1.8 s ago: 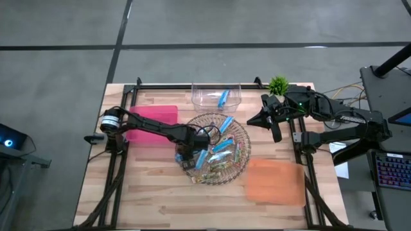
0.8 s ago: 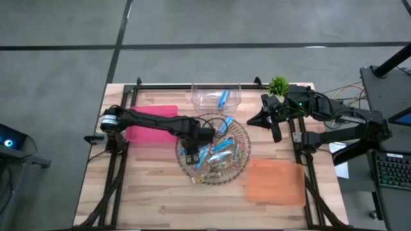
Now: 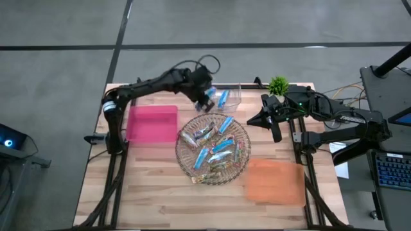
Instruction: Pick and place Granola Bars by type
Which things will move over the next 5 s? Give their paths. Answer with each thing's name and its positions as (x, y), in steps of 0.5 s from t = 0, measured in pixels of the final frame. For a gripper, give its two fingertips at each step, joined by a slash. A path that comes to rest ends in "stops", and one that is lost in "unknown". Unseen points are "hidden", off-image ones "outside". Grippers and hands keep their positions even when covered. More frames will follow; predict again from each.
blue granola bar: (205, 98) (207, 83) (207, 86) (207, 89) (207, 99) stops
robot's left gripper: (205, 99)/(207, 101) (207, 85)/(209, 86) (207, 88)/(210, 88) (206, 87)/(210, 87) (206, 88)/(211, 88) (210, 92)/(210, 92) (217, 111)/(217, 111) (218, 134)/(218, 134) (214, 137)/(214, 137) (200, 134)/(200, 134) (198, 135)/(198, 135)
robot's right gripper: (247, 123)/(247, 123) (247, 123)/(247, 123) (247, 123)/(247, 123) (247, 123)/(247, 123) (247, 123)/(247, 123) (247, 123)/(247, 123) (246, 123)/(246, 123) (242, 124)/(242, 124) (239, 126)/(239, 125) (239, 126)/(239, 126) (233, 126)/(233, 126)

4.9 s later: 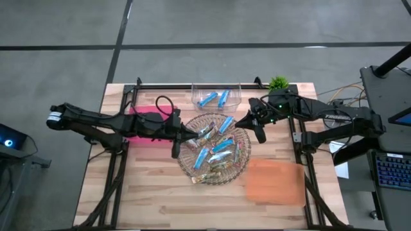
robot's right gripper: (234, 126)/(234, 126) (231, 127)/(231, 127) (231, 127)/(231, 127) (231, 128)/(231, 128) (232, 130)/(232, 130) (232, 127)/(232, 127) (232, 127)/(232, 127) (232, 127)/(232, 127) (238, 129)/(238, 128) (241, 130)/(241, 130) (239, 133)/(239, 133)

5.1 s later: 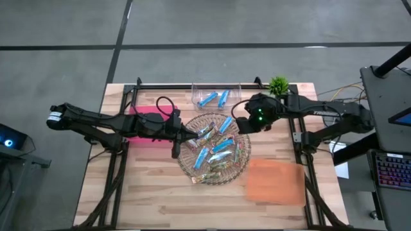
robot's right gripper: (239, 134)/(239, 134) (238, 135)/(238, 135) (239, 144)/(239, 144) (238, 150)/(241, 150) (236, 144)/(244, 144) (235, 144)/(244, 144) (236, 146)/(245, 147) (236, 147)/(244, 148) (234, 149)/(243, 150) stops

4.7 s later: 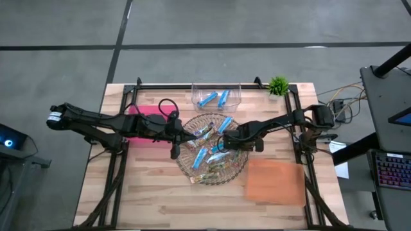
green and silver granola bar: (236, 152) (235, 150) (232, 146) (226, 143) (223, 139) (208, 134) (201, 127) (194, 112) (183, 113) (169, 115) (163, 115)
robot's left gripper: (196, 137)/(196, 137) (196, 137)/(196, 137) (196, 137)/(196, 137) (195, 137)/(195, 137) (178, 128)/(178, 128) (173, 126)/(173, 126) (173, 126)/(173, 126) (172, 126)/(172, 126) (167, 127)/(167, 127) (153, 121)/(153, 121) (151, 119)/(151, 119)
robot's right gripper: (237, 149)/(242, 149) (236, 147)/(238, 147) (233, 142)/(234, 142) (222, 134)/(224, 134) (218, 133)/(220, 132) (202, 126)/(203, 126) (198, 120)/(199, 120) (191, 105)/(192, 105) (181, 107)/(182, 107) (164, 109)/(165, 109) (161, 110)/(162, 110)

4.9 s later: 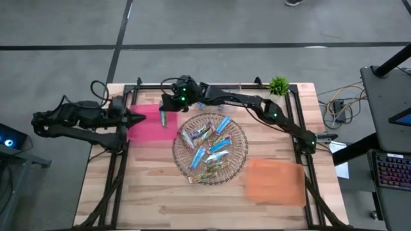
green and silver granola bar: (163, 115) (165, 116) (166, 117) (168, 119) (169, 121) stops
robot's left gripper: (151, 119)/(151, 119) (151, 119)/(151, 119) (151, 119)/(151, 119) (151, 119)/(151, 119) (151, 119)/(151, 119) (151, 119)/(151, 119) (151, 119)/(151, 119) (151, 119)/(151, 119) (155, 120)/(155, 120) (161, 119)/(161, 119) (167, 119)/(167, 119)
robot's right gripper: (160, 109)/(161, 110) (162, 109)/(163, 109) (162, 108)/(165, 109) (161, 108)/(165, 109) (162, 109)/(167, 110) (162, 109)/(167, 110) (163, 110)/(166, 111) (165, 110)/(165, 110) (176, 112)/(176, 112) (193, 110)/(193, 110) (212, 116)/(212, 116)

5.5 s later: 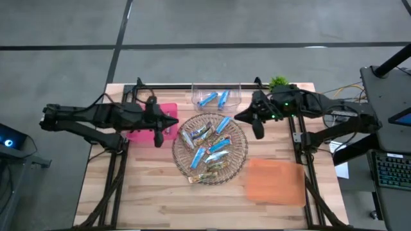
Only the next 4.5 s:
robot's left gripper: (179, 121)/(179, 121) (187, 135)/(187, 135) (192, 139)/(191, 141) (192, 138)/(189, 147) (190, 139)/(185, 146) (192, 138)/(186, 144) (189, 139)/(183, 145) (188, 142)/(183, 147) stops

